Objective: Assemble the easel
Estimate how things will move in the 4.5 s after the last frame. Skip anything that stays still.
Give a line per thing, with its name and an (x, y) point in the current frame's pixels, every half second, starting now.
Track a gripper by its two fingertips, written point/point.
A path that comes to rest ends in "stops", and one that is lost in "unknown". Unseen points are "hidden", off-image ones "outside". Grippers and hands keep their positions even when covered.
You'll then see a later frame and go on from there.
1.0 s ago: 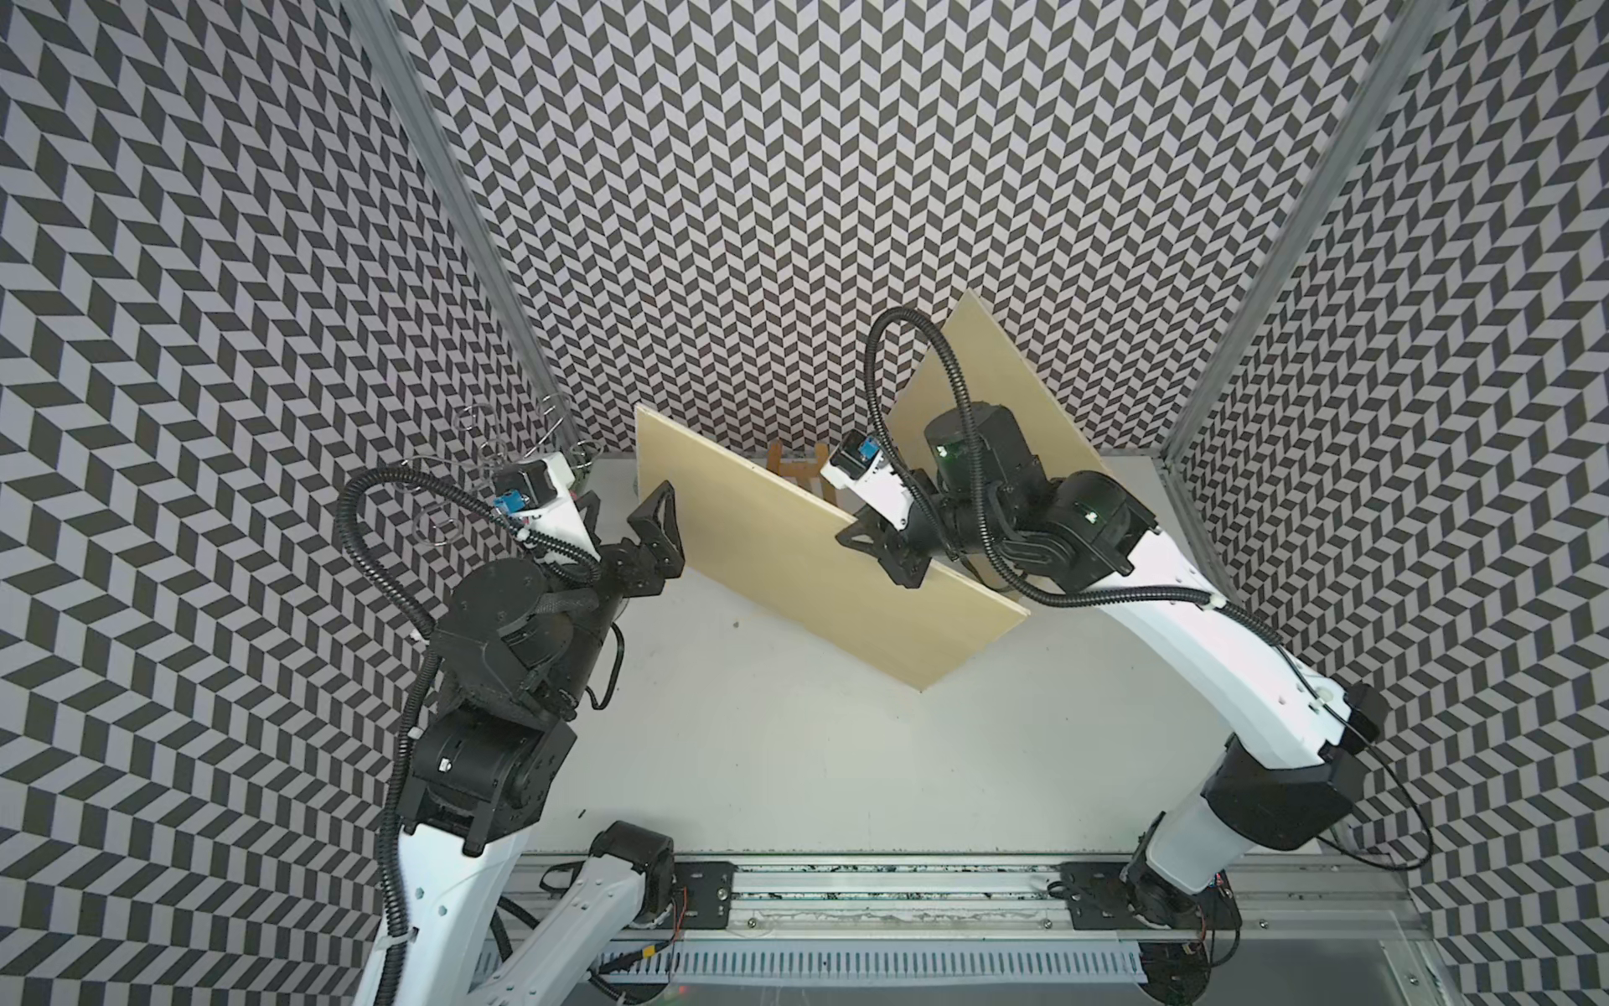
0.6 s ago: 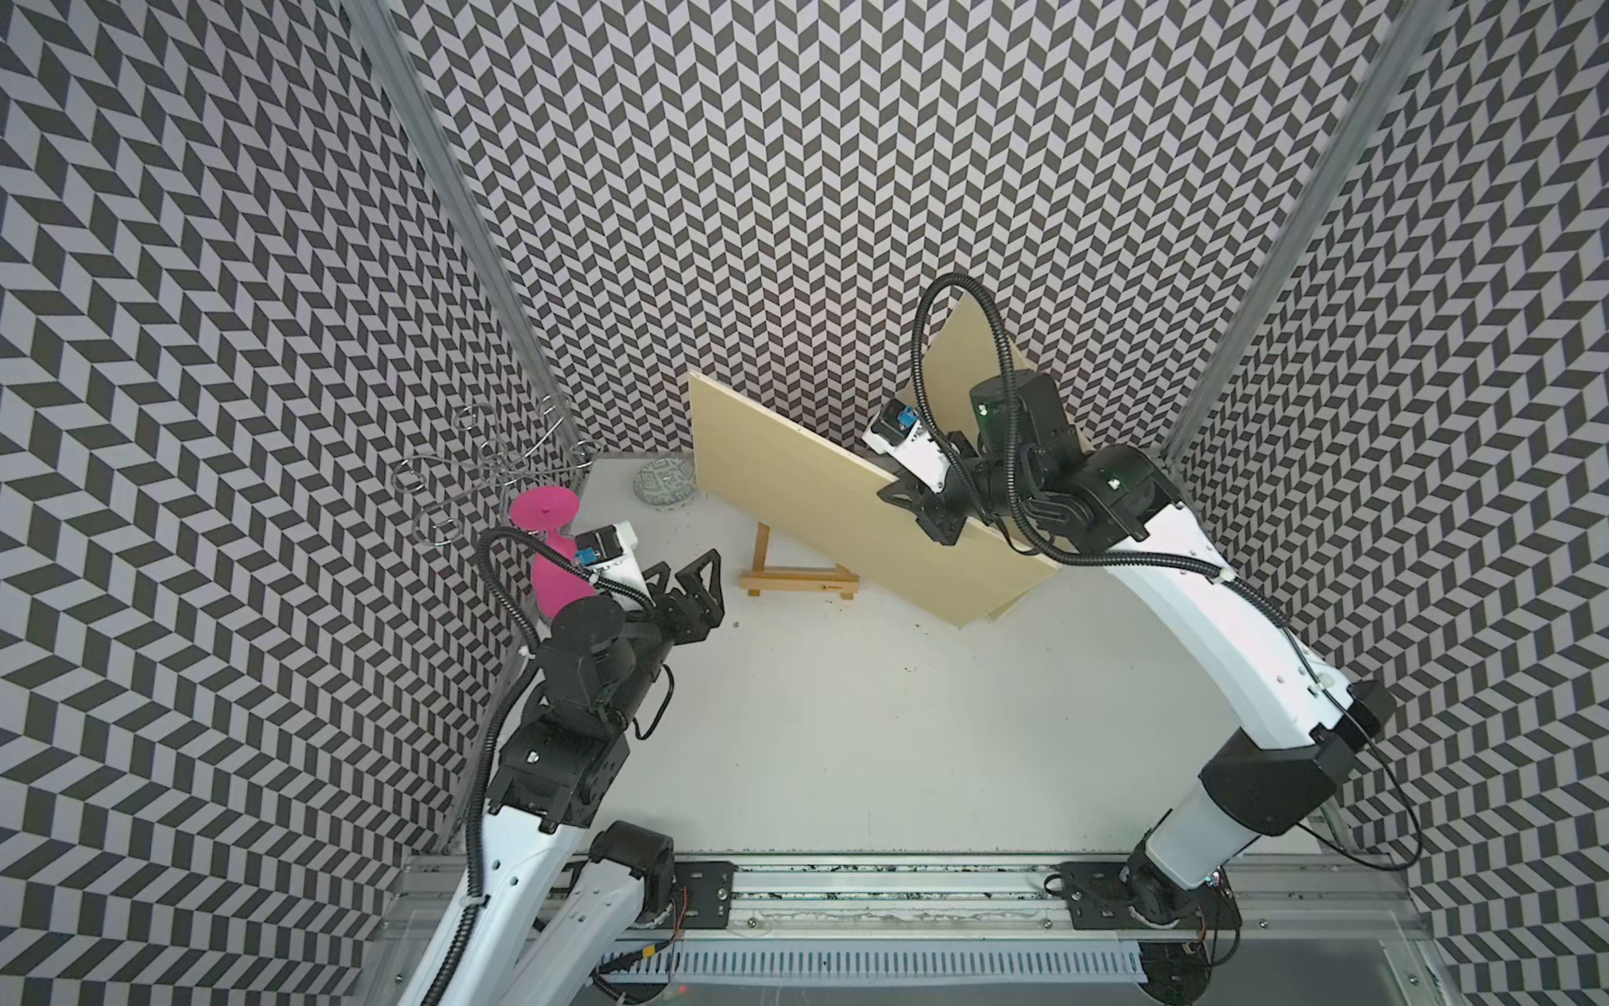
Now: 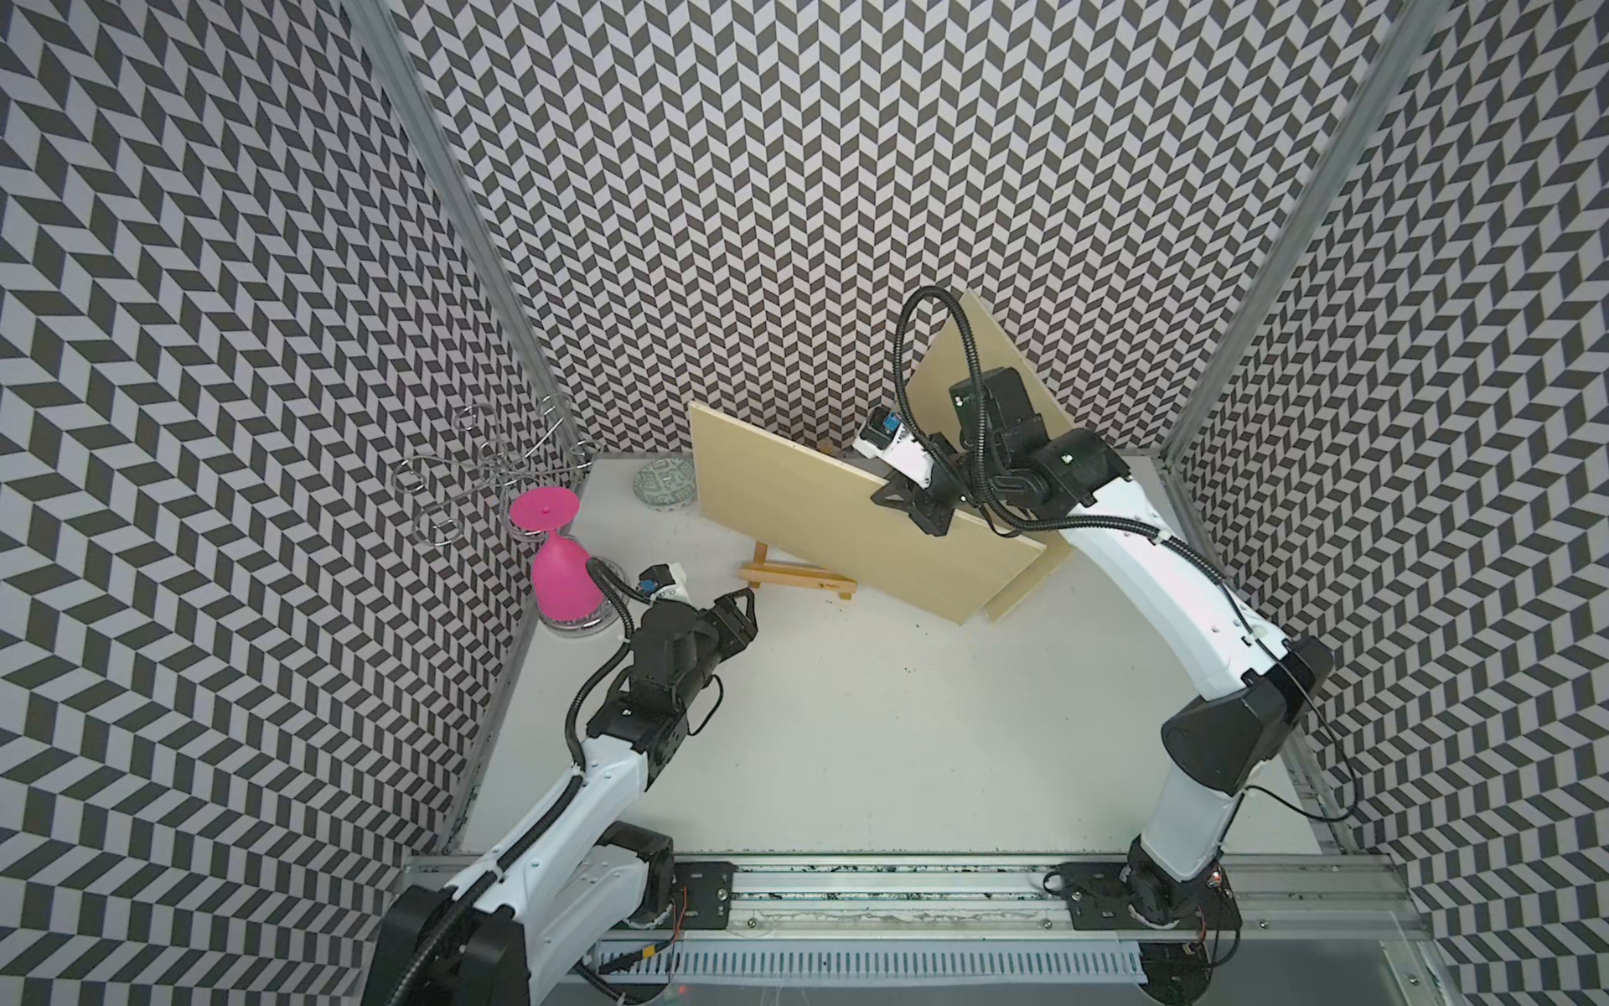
robot's left gripper: (719, 608)/(748, 590) (709, 602)/(731, 583) (726, 600)/(745, 585) (750, 584)/(765, 572) (785, 569)/(797, 563) (762, 572)/(774, 565) (746, 571)/(763, 563) (722, 571)/(746, 561) (681, 573)/(725, 556) (629, 590)/(690, 570)
robot's right gripper: (876, 494)/(879, 488) (842, 504)/(846, 498) (833, 485)/(838, 480) (826, 493)/(831, 489) (833, 488)/(838, 486) (838, 468)/(844, 465) (832, 454)/(846, 449) (835, 444)/(865, 436) (1015, 373)/(1093, 374) (1203, 556)/(1269, 603)

